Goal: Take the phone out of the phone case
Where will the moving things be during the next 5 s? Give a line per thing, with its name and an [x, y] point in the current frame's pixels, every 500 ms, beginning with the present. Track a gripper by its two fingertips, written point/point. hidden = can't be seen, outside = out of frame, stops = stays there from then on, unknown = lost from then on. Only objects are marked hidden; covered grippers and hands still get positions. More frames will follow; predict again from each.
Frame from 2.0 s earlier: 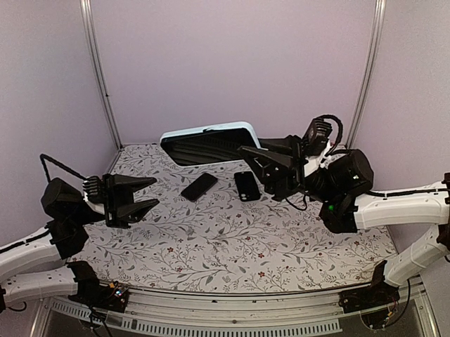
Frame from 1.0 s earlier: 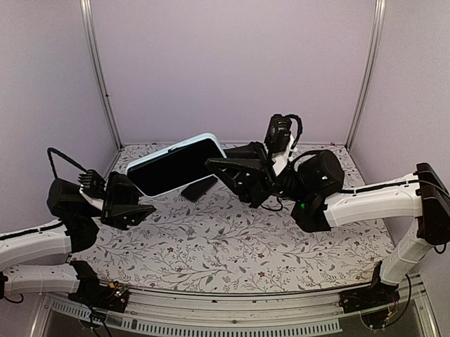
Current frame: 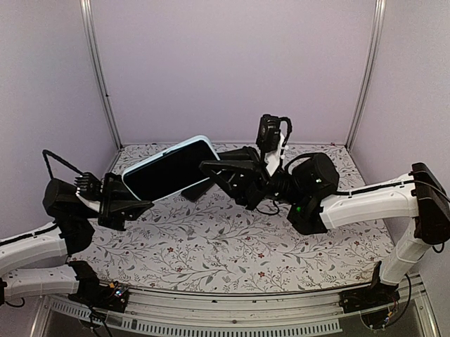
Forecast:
black smartphone: [171, 169] [169, 171] [169, 173] [170, 176] [169, 182] [169, 181] [170, 183] [171, 186] stops
light blue phone case: [171, 168] [169, 171] [169, 173] [170, 176] [169, 182] [169, 181] [170, 183] [171, 186] stops
robot's left gripper: [153, 195]/[152, 202] [151, 200]/[150, 209] [153, 204]/[152, 212] [155, 208]/[153, 217] [156, 214]/[154, 222] [156, 209]/[154, 225] [153, 200]/[151, 225] [154, 201]/[151, 227] [155, 205]/[153, 223] [156, 200]/[154, 224] [157, 201]/[155, 225]
robot's right gripper: [202, 164]/[201, 159] [199, 163]/[198, 160] [199, 161]/[198, 160] [199, 163]/[197, 163] [196, 167]/[195, 168] [196, 169]/[195, 169] [196, 168]/[195, 168] [197, 171]/[195, 171] [198, 172]/[196, 171] stops

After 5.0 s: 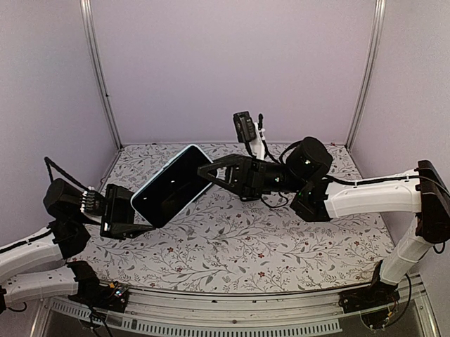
black smartphone: [174, 186] [174, 187] [176, 185] [179, 182] [183, 176] [203, 166] [209, 176] [207, 186] [203, 189] [198, 189] [195, 188]
light blue phone case: [174, 186] [174, 186] [176, 185] [179, 181] [183, 176] [203, 166] [208, 174] [206, 183] [202, 186] [197, 187] [194, 186]
robot's left gripper: [157, 201]/[155, 225] [158, 203]/[156, 225] [160, 202]/[159, 223] [162, 194]/[163, 214] [162, 192]/[164, 211] [161, 186]/[164, 206] [166, 200]/[164, 221] [166, 204]/[163, 225] [167, 203]/[164, 224] [169, 202]/[168, 219] [171, 198]/[171, 203]
robot's right gripper: [199, 174]/[197, 173] [199, 174]/[197, 173] [199, 173]/[198, 172] [203, 168]/[201, 167] [205, 163]/[204, 163] [230, 153]/[230, 152] [231, 167]/[230, 163] [229, 177]/[228, 172] [226, 180]/[224, 175] [217, 184]/[216, 179] [208, 182]/[208, 177]

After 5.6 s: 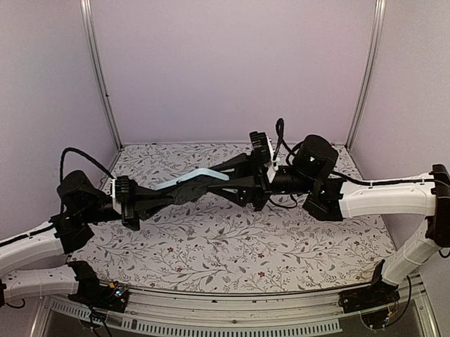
black smartphone: [191, 187] [193, 190] [196, 195] [202, 205] [205, 213] stops
light blue phone case: [191, 185] [192, 187] [195, 192] [202, 203] [206, 212] [206, 214] [206, 214] [205, 213] [206, 212] [209, 212] [228, 207]
robot's left gripper: [172, 195]/[172, 199] [172, 193]/[173, 196] [179, 201]/[180, 204] [186, 212]/[186, 215] [191, 219]/[191, 221] stops
robot's right gripper: [208, 189]/[206, 174] [215, 202]/[214, 162] [229, 198]/[231, 159] [196, 187]/[207, 155] [180, 215]/[190, 192] [186, 214]/[194, 197] [185, 218]/[193, 201] [188, 213]/[193, 204] [192, 212]/[195, 205] [195, 213]/[197, 209] [197, 213]/[199, 209]

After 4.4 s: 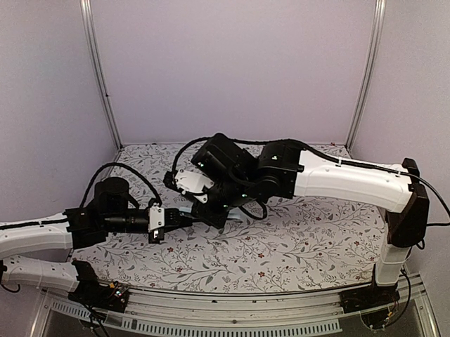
black smartphone: [205, 214] [205, 214] [204, 214] [203, 214] [203, 213] [203, 213] [204, 213] [205, 213] [213, 207] [214, 189] [211, 204]
light blue phone case: [207, 213] [225, 208] [243, 203] [262, 199] [271, 191] [280, 184] [281, 187] [280, 191] stops
robot's left gripper: [191, 221]/[191, 224] [191, 221]/[191, 224] [190, 219]/[190, 222] [189, 215]/[189, 218] [188, 215]/[189, 217] [188, 215]/[189, 217] [188, 214]/[189, 217] [189, 215]/[189, 217] [196, 210]/[196, 213] [203, 199]/[205, 199] [203, 209]/[204, 208]
robot's right gripper: [195, 213]/[197, 209] [197, 213]/[198, 209] [213, 208]/[215, 204] [245, 192]/[247, 189] [293, 162]/[296, 162] [282, 166]/[285, 166] [275, 174]/[277, 175] [275, 180]/[285, 183] [285, 166]/[302, 170] [294, 163]/[315, 170] [298, 163]/[318, 170]

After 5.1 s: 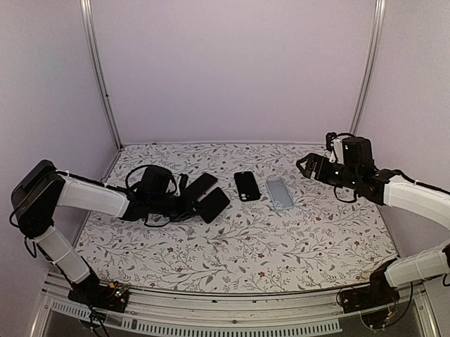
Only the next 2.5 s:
black smartphone: [211, 206] [217, 211] [216, 213] [216, 217] stops
robot's left gripper: [204, 209]/[205, 208] [209, 214]/[210, 213] [206, 219]/[208, 217] [195, 227]/[204, 223] [155, 183]/[181, 179] [118, 156]/[146, 160]
robot's right gripper: [298, 163]/[318, 170] [300, 164]/[320, 171] [301, 163]/[321, 170] [303, 161]/[323, 168] [315, 154]/[338, 158] [320, 147]/[344, 149]

